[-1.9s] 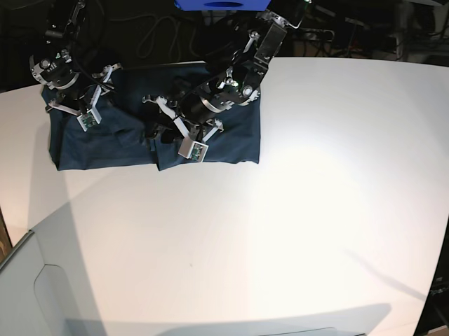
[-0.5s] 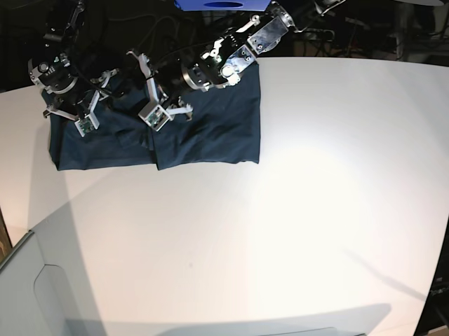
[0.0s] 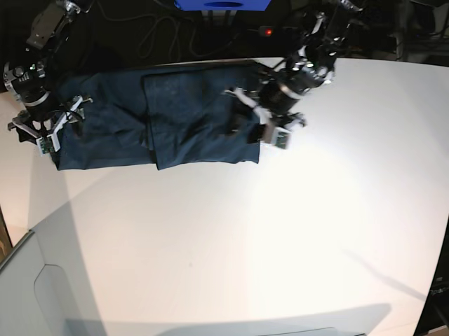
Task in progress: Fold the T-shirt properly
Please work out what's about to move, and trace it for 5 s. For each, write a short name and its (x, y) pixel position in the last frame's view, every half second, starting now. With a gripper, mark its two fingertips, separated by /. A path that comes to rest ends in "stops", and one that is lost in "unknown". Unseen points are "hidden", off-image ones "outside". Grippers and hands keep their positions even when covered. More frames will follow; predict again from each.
dark blue T-shirt: (157, 117) (157, 117) (159, 118) (163, 119) (181, 118) (196, 116) (204, 117) (210, 117) (213, 117) stops
robot's left gripper: (257, 151)/(239, 145) (309, 146)/(290, 145) (305, 147)/(287, 146) (304, 141)/(287, 140) (295, 143)/(278, 144) (283, 146)/(266, 146) (283, 145)/(267, 145) (287, 143)/(270, 142) (289, 143)/(272, 143) (306, 135)/(288, 135) (352, 137)/(335, 140)
robot's right gripper: (72, 142)/(45, 148) (63, 138)/(39, 139) (66, 140)/(49, 140) (73, 142)/(71, 142) (99, 148)/(96, 149) (203, 137)/(201, 139) (231, 144)/(229, 147) (242, 148)/(240, 150) (259, 139)/(254, 146) (237, 144)/(226, 160) (212, 122)/(194, 142)

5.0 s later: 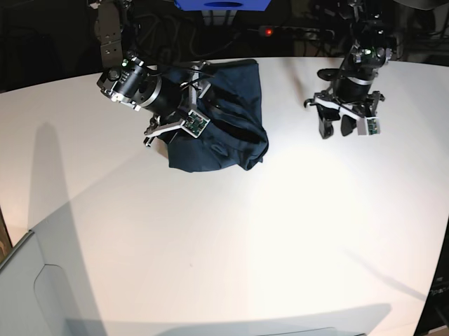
robot's left gripper: (352, 137)/(335, 140) (361, 136)/(343, 139) (388, 134)/(372, 139) (325, 110)/(309, 114) (260, 88)/(238, 90) (260, 73)/(240, 75) (257, 83)/(241, 85) (243, 85)/(242, 85) (265, 69)/(264, 69) (269, 76)/(267, 76) (284, 80)/(283, 80)
robot's right gripper: (212, 122)/(194, 142) (230, 87)/(216, 110) (237, 84)/(223, 107) (204, 116)/(186, 136) (180, 136)/(160, 154) stops

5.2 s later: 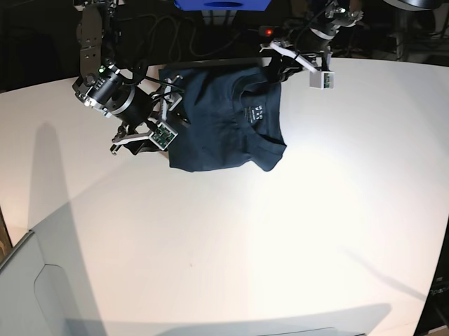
dark blue T-shirt: (222, 117) (222, 116) (221, 116) (212, 119) (197, 129) (193, 136) (178, 136) (179, 135) (180, 135) (182, 134) (178, 131)
robot's left gripper: (284, 80)/(283, 80) (305, 83)/(289, 84) (290, 114)/(272, 119) (258, 115)/(241, 118) (240, 132)/(237, 132) (229, 171)/(227, 169) (193, 176)/(193, 173) (191, 194)/(191, 170) (237, 243)/(228, 218) (404, 201)/(381, 194) (407, 175)/(385, 168)
robot's right gripper: (179, 135)/(160, 154) (179, 138)/(160, 156) (180, 138)/(160, 157) (179, 138)/(159, 157) (161, 144)/(140, 161) (123, 146)/(101, 158) (104, 145)/(80, 154) (103, 144)/(80, 153) (110, 147)/(88, 157) (128, 154)/(127, 154) (116, 139)/(115, 139)

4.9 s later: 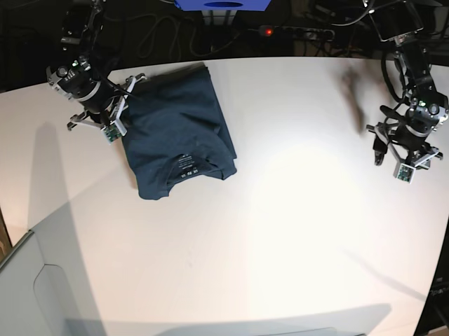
dark blue T-shirt: (178, 131) (179, 128) (181, 122) (181, 121) (181, 121) (181, 121) (182, 121) (180, 121) (183, 119) stops
robot's left gripper: (408, 177)/(386, 171) (401, 166)/(379, 160) (409, 156)/(387, 151) (405, 139)/(383, 134) (418, 114)/(397, 112) (421, 99)/(400, 98) (410, 79)/(389, 78) (391, 55)/(380, 55) (368, 32)/(368, 32) (346, 21)/(346, 21) (302, 23)/(302, 23)
robot's right gripper: (122, 131)/(121, 131) (167, 126)/(166, 126) (190, 88)/(189, 88) (204, 127)/(203, 128) (239, 112)/(239, 112) (160, 138)/(160, 139) (129, 120)/(128, 121) (106, 118)/(105, 119) (128, 93)/(127, 93) (92, 57)/(91, 57) (111, 24)/(110, 24)

